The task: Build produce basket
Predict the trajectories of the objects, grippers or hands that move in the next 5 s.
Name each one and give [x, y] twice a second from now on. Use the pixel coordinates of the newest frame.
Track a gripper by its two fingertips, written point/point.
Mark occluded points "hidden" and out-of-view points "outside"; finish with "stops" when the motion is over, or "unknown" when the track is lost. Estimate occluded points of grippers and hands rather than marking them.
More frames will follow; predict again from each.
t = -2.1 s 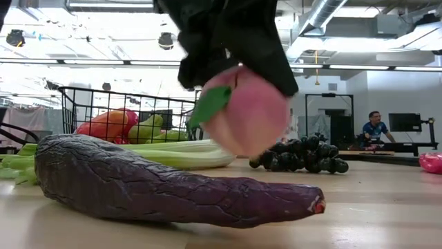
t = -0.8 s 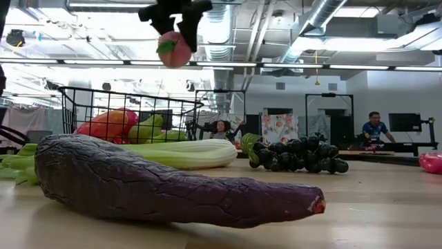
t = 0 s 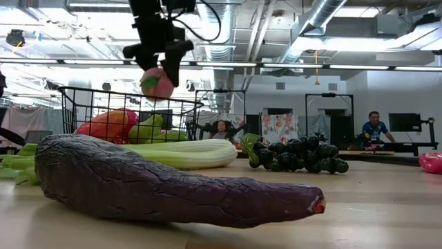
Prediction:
pink peach with green leaf: [157, 84] [147, 101] [147, 114] stops
robot's left gripper: [160, 84]/[174, 85] [151, 101]/[166, 103] [147, 98]/[165, 101] [196, 67]/[215, 56] [239, 62]/[257, 41] [251, 67]/[271, 40] [256, 70]/[279, 40] [265, 55]/[288, 18] [262, 58]/[279, 35] [261, 66]/[273, 56] [243, 64]/[255, 47]
robot's right gripper: outside outside outside outside outside outside outside outside outside outside/[419, 25] outside/[390, 33]

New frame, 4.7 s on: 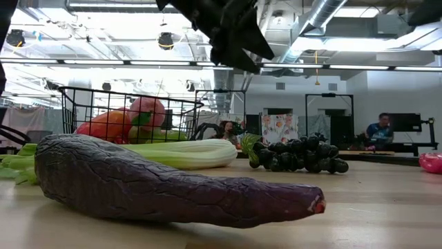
bunch of dark grapes: [296, 154] [296, 154] [296, 154] [296, 153] [293, 152] [290, 151] [269, 133] [237, 103] [205, 73] [192, 77] [184, 100]
robot's left gripper: [260, 70]/[272, 58] [242, 49]/[262, 30] [242, 54]/[271, 30] [253, 64]/[273, 51] [271, 132]/[279, 136] [265, 165]/[271, 171] [281, 141]/[282, 141] [247, 66]/[248, 66] [208, 57]/[210, 57] [193, 83]/[196, 83] [170, 101]/[182, 105]
robot's right gripper: outside/[415, 26] [365, 7]/[365, 41] [380, 10]/[367, 47] outside/[418, 32] outside outside/[428, 52] outside outside outside outside outside

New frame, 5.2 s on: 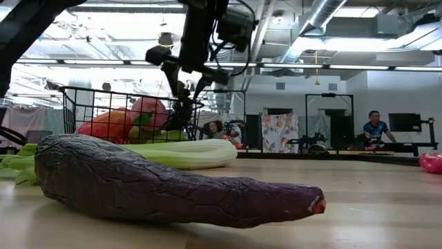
robot's left gripper: [172, 98]/[187, 103] [187, 78]/[208, 82] [224, 50]/[245, 46] [291, 27]/[313, 9] outside [311, 57]/[348, 27] [313, 16]/[340, 1] [299, 65]/[316, 48] [258, 52]/[272, 28] outside outside
robot's right gripper: outside outside outside outside outside outside outside outside [387, 59]/[422, 66] [379, 111]/[409, 103] [421, 147]/outside

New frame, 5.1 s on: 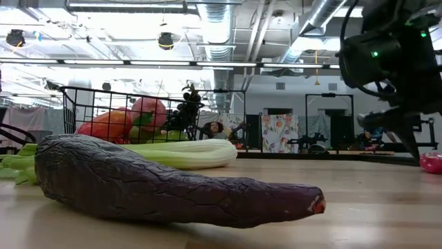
red chili pepper: [434, 163] [429, 163] [350, 107] hidden hidden hidden hidden hidden hidden [174, 28] [160, 73]
robot's left gripper: outside outside outside outside outside outside outside outside outside [185, 15]/[190, 10] [163, 71]/[170, 71]
robot's right gripper: [422, 150]/outside [418, 168]/outside [365, 131]/[373, 132] outside outside outside outside outside outside outside outside

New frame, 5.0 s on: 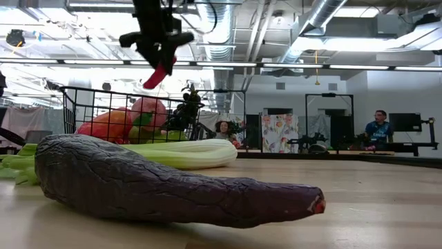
pink peach with green leaf: [148, 114] [148, 114] [148, 114] [153, 114] [165, 114] [170, 115] stops
bunch of dark grapes: [184, 111] [184, 111] [184, 111] [185, 112] [197, 114] [204, 114] stops
red chili pepper: [160, 73] [149, 98] [129, 101] [116, 110] [117, 116] stops
dark round mangosteen: hidden hidden hidden hidden hidden hidden hidden [430, 158] [336, 153] [273, 150] [271, 150]
black wire basket: [131, 122] [131, 122] [131, 122] [132, 122] [141, 121] [148, 121] stops
robot's left gripper: [163, 71]/[170, 71] [153, 95]/[159, 96] [132, 105]/[136, 107] [123, 101]/[129, 106] [154, 87]/[166, 89] [199, 41]/[210, 26] outside outside [269, 10]/outside [250, 59]/[257, 35] [271, 73]/[272, 48]
robot's right gripper: outside outside outside outside outside outside outside outside [402, 173]/[378, 166] [328, 153]/[322, 154] [360, 128]/[352, 140]

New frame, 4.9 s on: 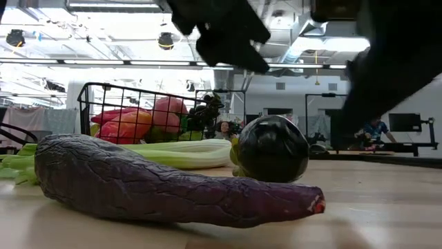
dark round mangosteen: [271, 150] [271, 150] [265, 151] [264, 146] [296, 84] hidden hidden hidden hidden hidden [145, 95]
robot's left gripper: [271, 62]/[273, 31] [288, 119]/[294, 108] [279, 146]/[283, 142] [278, 139]/[284, 133] [302, 91]/[317, 71] outside outside outside outside [174, 21]/[187, 21] [150, 88]/[162, 94]
robot's right gripper: [348, 130]/[341, 140] [408, 131]/[393, 147] [415, 129]/[402, 149] [423, 129]/[408, 149] outside outside outside outside outside outside outside

